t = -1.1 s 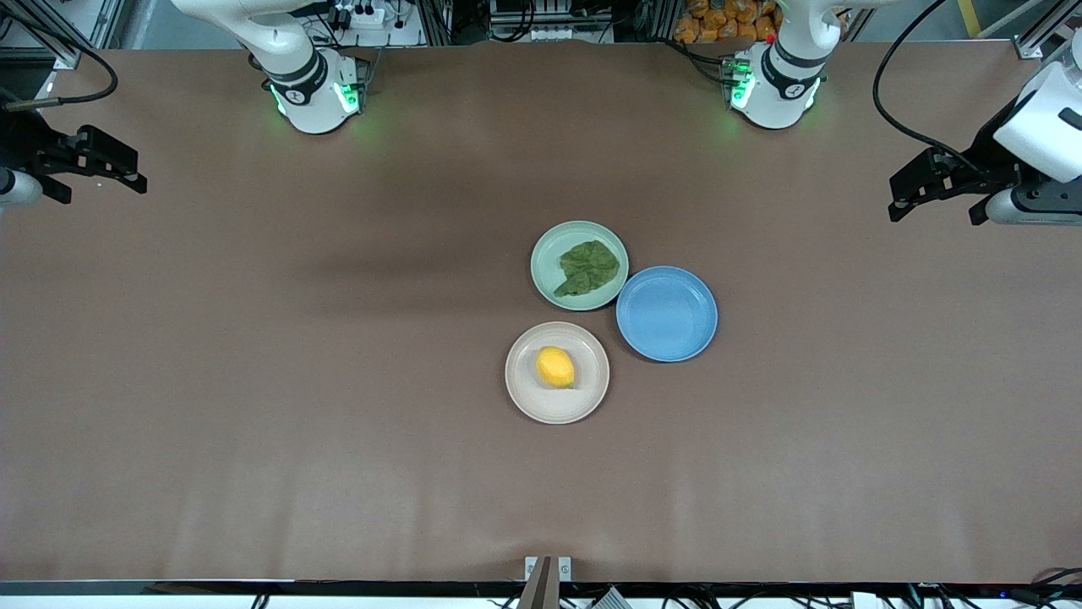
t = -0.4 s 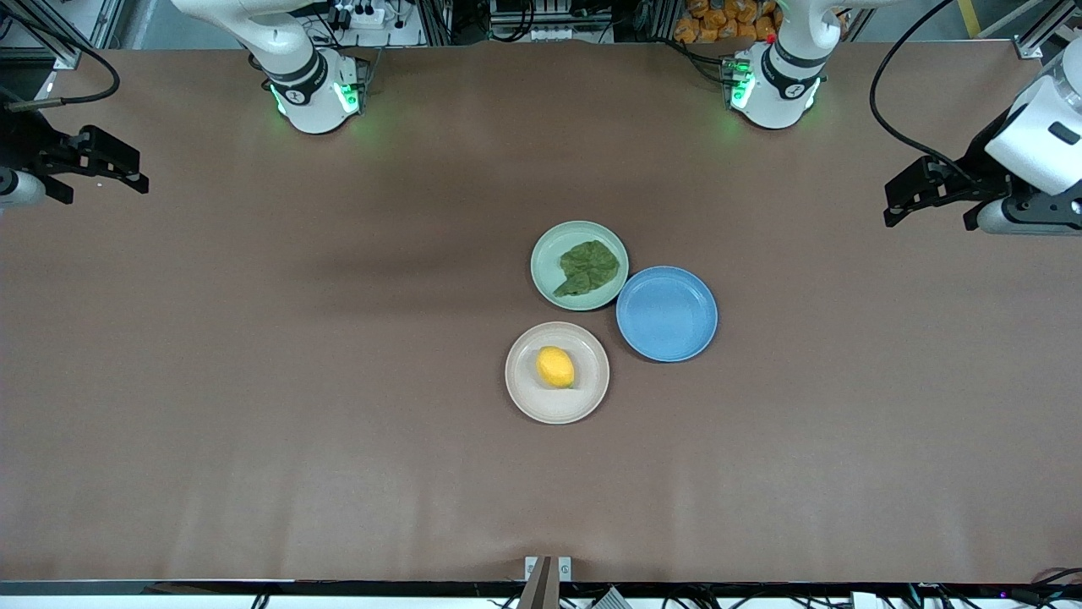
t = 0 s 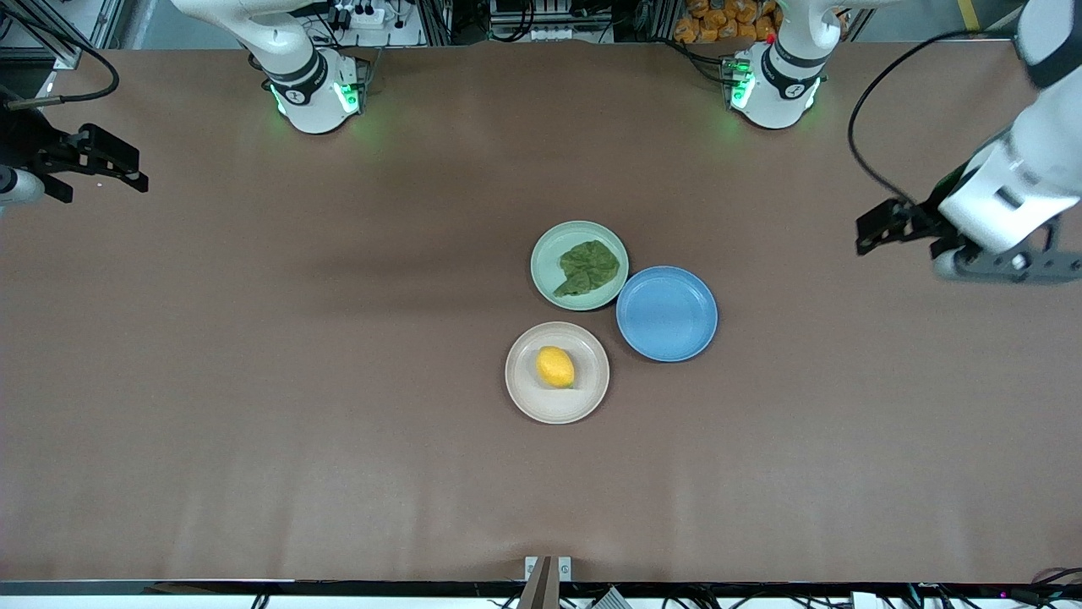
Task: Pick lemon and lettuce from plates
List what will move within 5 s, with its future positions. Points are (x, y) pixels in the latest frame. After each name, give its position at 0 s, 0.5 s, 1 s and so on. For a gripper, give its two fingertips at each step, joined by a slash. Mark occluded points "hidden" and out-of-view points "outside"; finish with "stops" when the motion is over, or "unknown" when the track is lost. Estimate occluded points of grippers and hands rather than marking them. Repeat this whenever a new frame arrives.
yellow lemon: (555, 367) (555, 367) (555, 367) (555, 367) (555, 367) (555, 367) (555, 367) (558, 367) (566, 368) (613, 376) (669, 373)
robot's left gripper: (861, 250)/(929, 253) (780, 310)/(839, 313) (714, 345)/(766, 344) (637, 366)/(686, 354) (593, 383)/(634, 363) (564, 389)/(595, 360) (545, 372)/(576, 344) (541, 371)/(572, 344) (543, 367)/(565, 348) (565, 381)/(587, 361) (666, 381)/(692, 361)
robot's right gripper: (75, 195)/(145, 186) (75, 194)/(144, 185) (77, 194)/(146, 184) (86, 200)/(154, 190) (155, 216)/(217, 210) (313, 212)/(373, 212) (390, 224)/(446, 228) (418, 231)/(472, 236) (437, 240)/(489, 246) (469, 248)/(518, 257) (512, 248)/(558, 258)

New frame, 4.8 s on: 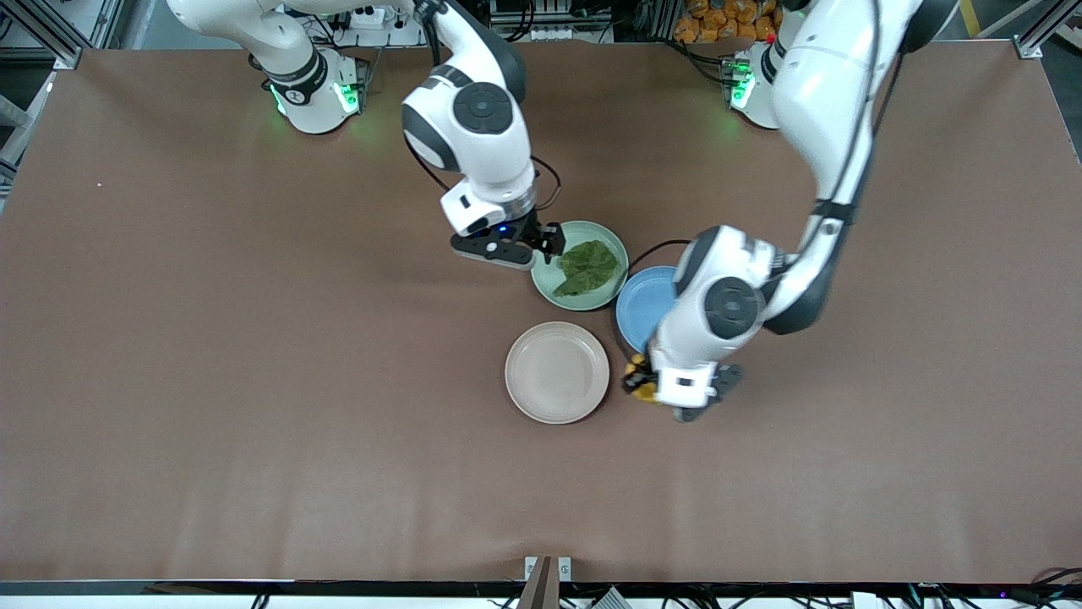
yellow lemon: (642, 381) (717, 358) (780, 330) (808, 314) (808, 324) (831, 330) (855, 336) (828, 324) (827, 323) (836, 325) (841, 326)
green lettuce leaf: (587, 267) (587, 267) (587, 268) (586, 271) (585, 275) (554, 291) (467, 310) (277, 342) (256, 356) (257, 362) (259, 365)
robot's left gripper: (627, 384)/(651, 363) (719, 365)/(746, 347) (755, 328)/(783, 312) (795, 304)/(824, 291) (791, 316)/(820, 305) (813, 322)/(844, 310) (821, 334)/(864, 318) (822, 338)/(870, 324) (807, 295)/(856, 280) (834, 286)/(886, 270) (872, 266)/(934, 252)
robot's right gripper: (498, 249)/(545, 260) (547, 244)/(592, 253) (565, 250)/(607, 258) (569, 271)/(600, 277) (583, 281)/(584, 281) (571, 296)/(572, 297) (477, 314)/(479, 314) (271, 353)/(272, 353) (254, 363)/(255, 363) (226, 363)/(254, 366) (107, 305)/(171, 310)

